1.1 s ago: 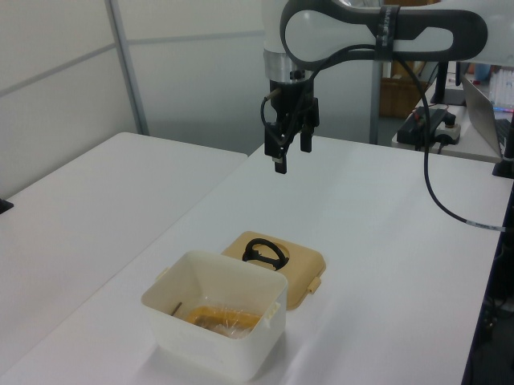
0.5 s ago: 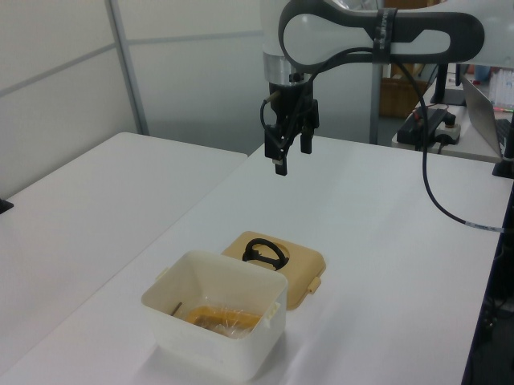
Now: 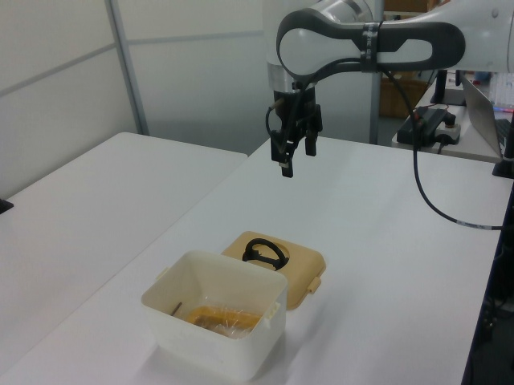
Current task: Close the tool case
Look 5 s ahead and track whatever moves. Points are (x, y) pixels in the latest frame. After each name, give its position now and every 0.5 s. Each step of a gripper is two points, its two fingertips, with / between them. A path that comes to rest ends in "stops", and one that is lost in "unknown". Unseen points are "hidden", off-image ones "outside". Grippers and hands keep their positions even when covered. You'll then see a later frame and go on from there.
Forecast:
tan case lid with black handle: (269, 270) (269, 270) (269, 270) (269, 270) (269, 270) (268, 271) (266, 267) (267, 234) (274, 191) (250, 215) (228, 245)
gripper: (310, 156)/(289, 176) (292, 171)/(273, 191) (286, 203)/(270, 225) (282, 224)/(266, 246) (277, 238)/(269, 250) (267, 246)/(263, 252) (262, 251)/(260, 253) (268, 211)/(266, 213) (280, 163)/(278, 165) (250, 188)/(247, 190) (225, 222)/(222, 224)

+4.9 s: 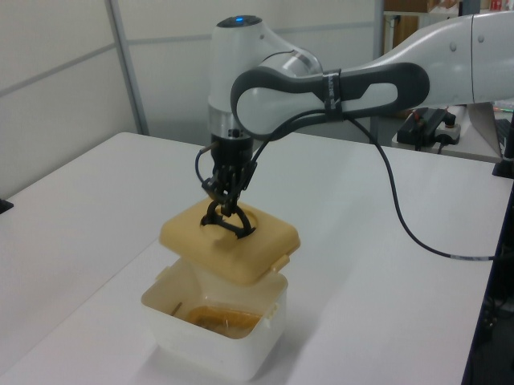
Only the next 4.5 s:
tan case lid with black handle: (230, 240) (222, 266) (218, 281) (217, 287) stops
gripper: (230, 212)/(227, 214) (216, 248)/(213, 250) (218, 246)/(215, 249) (214, 254)/(211, 258) (219, 255)/(210, 264) (226, 236)/(203, 262) (261, 184)/(236, 209) (309, 145)/(286, 170) (316, 147)/(294, 168) (315, 150)/(294, 171)

